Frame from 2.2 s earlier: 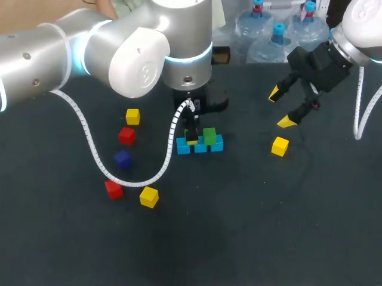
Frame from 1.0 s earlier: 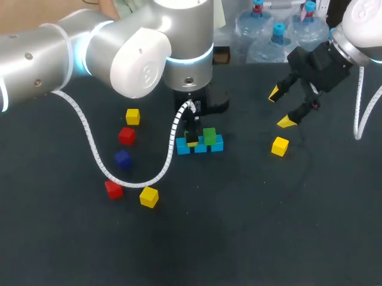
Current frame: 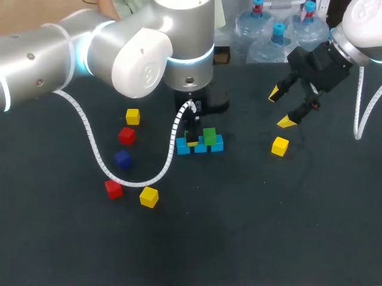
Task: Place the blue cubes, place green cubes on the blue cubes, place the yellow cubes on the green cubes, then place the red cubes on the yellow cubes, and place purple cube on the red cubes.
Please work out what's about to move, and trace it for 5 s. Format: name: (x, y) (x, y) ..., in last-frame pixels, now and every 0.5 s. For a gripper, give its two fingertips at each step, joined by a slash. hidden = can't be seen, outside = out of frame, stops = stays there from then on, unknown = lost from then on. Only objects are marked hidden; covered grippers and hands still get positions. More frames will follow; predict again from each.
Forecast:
robot's left gripper: (191, 133)/(192, 143) (191, 133)/(192, 142) (190, 133)/(191, 142) (189, 128)/(192, 146) (185, 119)/(190, 146) (166, 124)/(173, 152) (143, 132)/(152, 159) (129, 137)/(139, 165) (136, 145)/(140, 176) (151, 158)/(150, 186) (159, 167)/(156, 197)

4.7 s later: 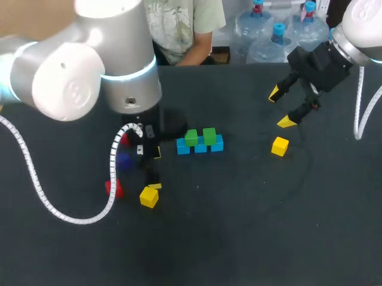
yellow cube: (149, 197) (149, 197) (149, 197) (149, 197) (149, 197) (149, 197) (149, 197) (148, 200) (145, 203) (142, 206) (142, 206)
robot's left gripper: (156, 157)/(156, 186) (159, 169)/(155, 201) (161, 166)/(154, 199) (160, 172)/(151, 205) (161, 186)/(147, 220) (163, 189)/(150, 222) (161, 190)/(149, 223) (157, 191)/(147, 219) (154, 201)/(150, 213) (143, 185)/(140, 218) (136, 180)/(151, 211)

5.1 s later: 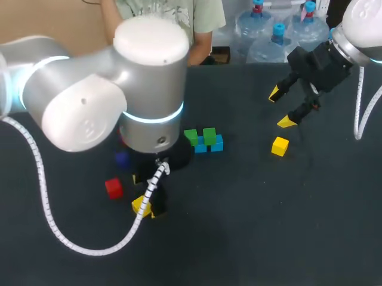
yellow cube: (141, 206) (140, 208) (140, 208) (142, 208) (149, 195) (161, 164) (171, 145) (180, 134) (190, 126) (192, 123) (191, 121)
robot's left gripper: (139, 182)/(155, 213) (135, 190)/(151, 220) (134, 193)/(150, 223) (138, 202)/(146, 218) (143, 195)/(147, 206) (161, 157)/(162, 168) (171, 139)/(172, 150) (180, 125)/(180, 136) (193, 119)/(193, 130) (189, 121)/(189, 132) (185, 121)/(185, 131)

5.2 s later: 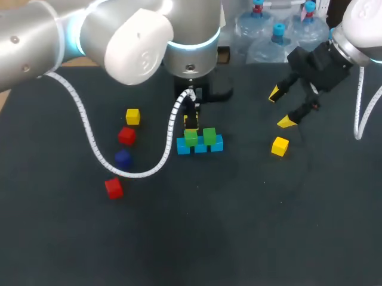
yellow cube: (191, 121) (198, 124) (205, 126) (204, 129) (203, 131) (202, 133) (201, 131) stops
robot's left gripper: (191, 118)/(191, 128) (202, 117)/(202, 127) (204, 122)/(205, 132) (203, 124)/(204, 134) (203, 127)/(205, 137) (202, 128)/(203, 138) (201, 126)/(202, 136) stops

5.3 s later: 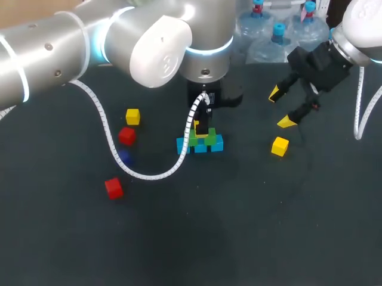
robot's left gripper: (201, 125)/(201, 135) (200, 123)/(201, 133) (200, 124)/(201, 134) (200, 125)/(201, 134) (199, 119)/(201, 139) (199, 109)/(202, 137) (180, 106)/(184, 136) (163, 111)/(167, 143) (145, 116)/(149, 149) (143, 114)/(147, 148) (141, 115)/(145, 149)
robot's right gripper: (280, 125)/(273, 101) (280, 125)/(273, 101) (280, 125)/(273, 101) (280, 125)/(273, 101) (280, 125)/(273, 101) (280, 125)/(273, 101) (280, 125)/(273, 101) (280, 125)/(273, 101) (280, 125)/(273, 101) (280, 125)/(272, 101) (276, 133)/(260, 110)

